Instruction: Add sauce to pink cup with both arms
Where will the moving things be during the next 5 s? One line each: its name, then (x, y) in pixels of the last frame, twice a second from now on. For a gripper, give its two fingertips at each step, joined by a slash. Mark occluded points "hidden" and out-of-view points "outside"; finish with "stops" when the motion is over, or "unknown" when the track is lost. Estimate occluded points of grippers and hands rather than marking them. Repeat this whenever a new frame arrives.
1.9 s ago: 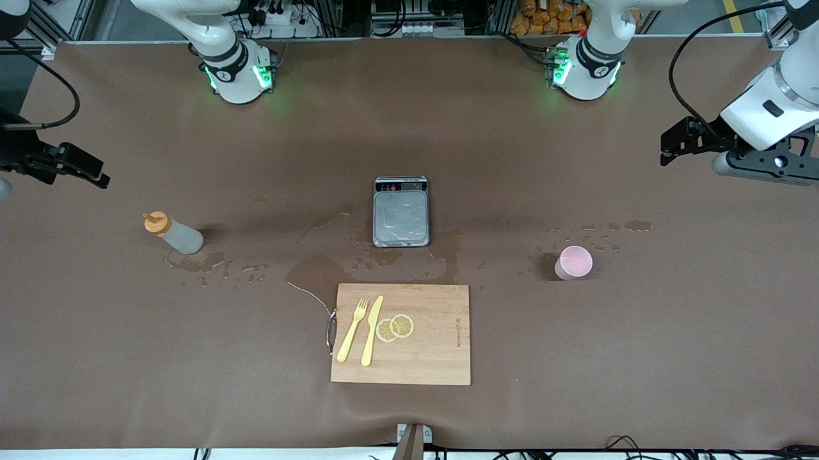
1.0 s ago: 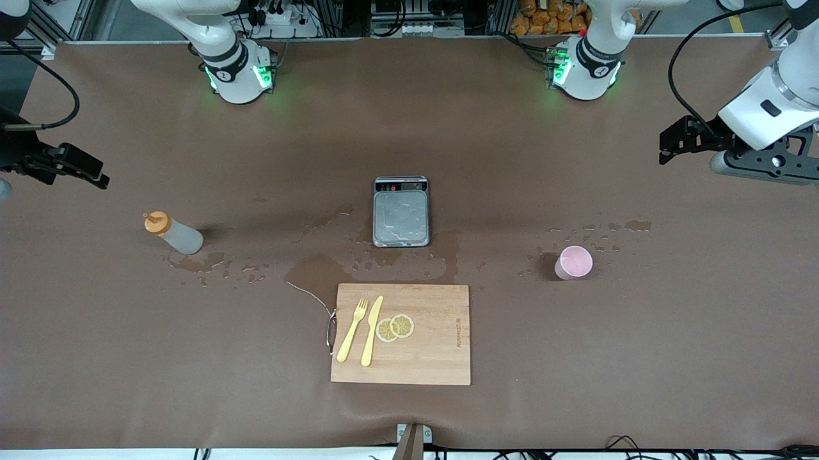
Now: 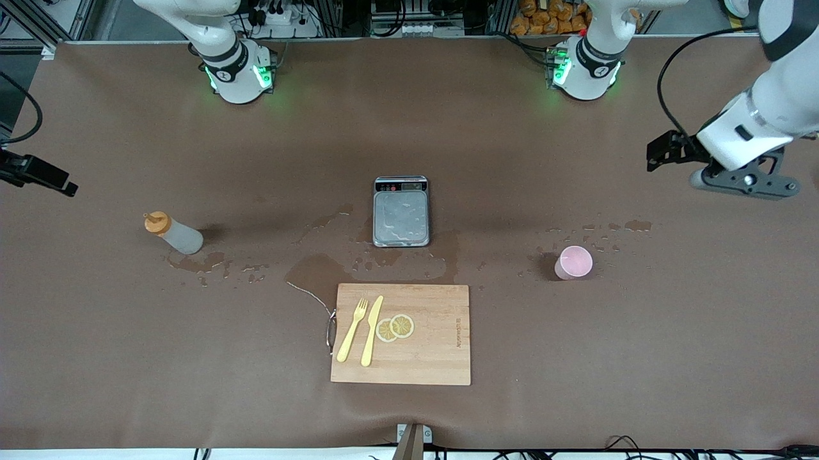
pink cup: (573, 263) (573, 263) (573, 263) (573, 263) (573, 263) (573, 263) (573, 263) (573, 259) (562, 261) (547, 260) (502, 248)
robot's left gripper: (651, 167)/(700, 175) (620, 199)/(662, 205) (597, 227)/(634, 231) (593, 243)/(626, 243) (584, 260)/(613, 252) (580, 260)/(608, 252) (568, 260)/(592, 253) (577, 258)/(580, 258) (576, 266)/(577, 265) (555, 261)/(556, 260) (508, 247)/(509, 246)
robot's right gripper: (26, 183)/(73, 191) (3, 183)/(45, 197) (2, 186)/(41, 202) (14, 173)/(41, 200) (36, 164)/(50, 197) (67, 176)/(71, 210) (92, 192)/(88, 226) (113, 206)/(108, 239) (134, 220)/(127, 252) (150, 227)/(144, 259) (161, 222)/(158, 254)

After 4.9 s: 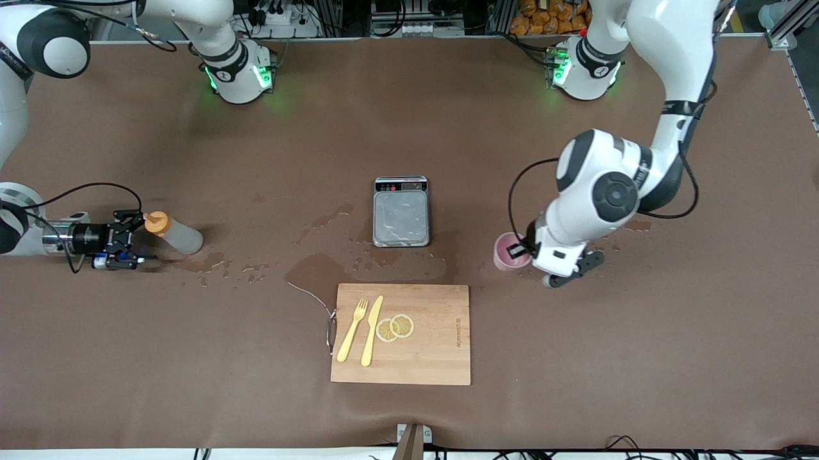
pink cup: (512, 252) (452, 232) (406, 216) (398, 214) stops
sauce bottle with orange cap: (175, 234) (175, 234) (175, 234) (175, 235) (174, 240) (173, 247) (179, 254) (193, 260) (211, 258) (235, 247) (264, 236)
robot's left gripper: (517, 250)/(518, 249) (461, 229)/(462, 228) (415, 213)/(416, 212) (408, 209)/(409, 208) (399, 214)/(414, 203) (402, 227)/(431, 207) (459, 217)/(494, 199) (531, 204)/(572, 196) (592, 188)/(635, 189) (632, 177)/(679, 183) (655, 177)/(706, 184)
robot's right gripper: (159, 223)/(156, 255) (167, 220)/(166, 252) (177, 220)/(177, 252) (183, 226)/(183, 245) (180, 229)/(181, 247) (179, 236)/(180, 256) (184, 243)/(186, 264) (199, 248)/(203, 268) (220, 247)/(223, 266) (236, 234)/(239, 254) (262, 222)/(266, 241)

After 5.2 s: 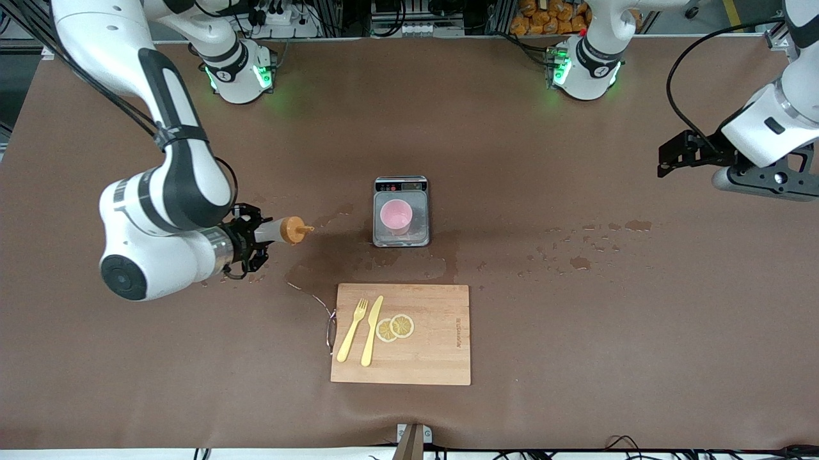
sauce bottle with orange cap: (276, 231) (298, 225) (320, 218) hidden hidden hidden hidden hidden hidden hidden hidden
robot's left gripper: (661, 173)/(712, 181) (669, 168)/(721, 177) (671, 172)/(724, 181) (672, 176)/(725, 184) stops
robot's right gripper: (269, 219)/(272, 238) (297, 211)/(298, 228) (316, 203)/(315, 217) (323, 199)/(321, 213) (312, 188)/(308, 202) (306, 186)/(302, 200) (304, 180)/(301, 194) (306, 184)/(302, 198) (311, 188)/(307, 202) (319, 190)/(315, 204) (318, 192)/(315, 206)

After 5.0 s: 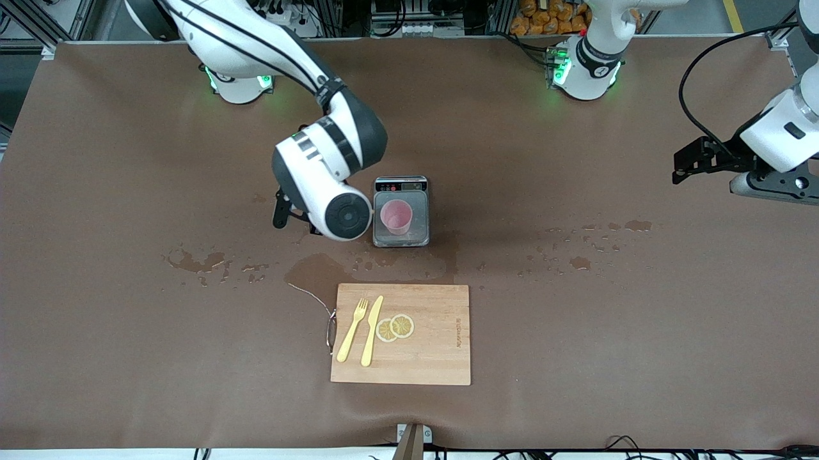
sauce bottle with orange cap: hidden (311, 215) (255, 221) (193, 223) (161, 226) (160, 234) (161, 239) (164, 242) stops
robot's left gripper: (676, 180)/(728, 188) (676, 180)/(728, 188) (676, 180)/(728, 188) (675, 180)/(728, 188) (676, 181)/(729, 188) (675, 181)/(727, 189) (675, 181)/(727, 189) (673, 181)/(725, 189) (660, 180)/(711, 189) (664, 182)/(715, 190) (673, 187)/(727, 195)
robot's right gripper: (318, 192)/(315, 206) (298, 201)/(297, 216) (246, 209)/(247, 225) (190, 214)/(195, 230) (154, 214)/(159, 228) (160, 225)/(163, 238) (170, 231)/(172, 243) (176, 237)/(178, 249) (169, 232)/(173, 258) (146, 234)/(157, 263) (125, 238)/(145, 265)

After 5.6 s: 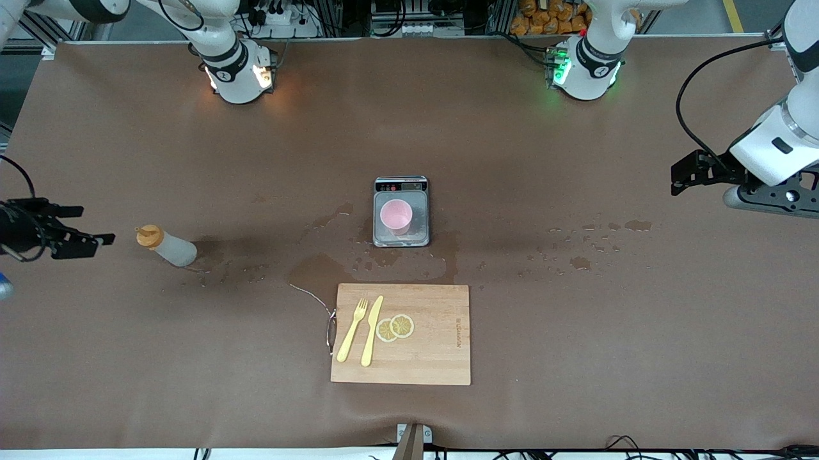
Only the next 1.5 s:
robot's right gripper: (85, 213)/(114, 239) (65, 196)/(100, 218) (71, 188)/(110, 202) (57, 193)/(99, 204)

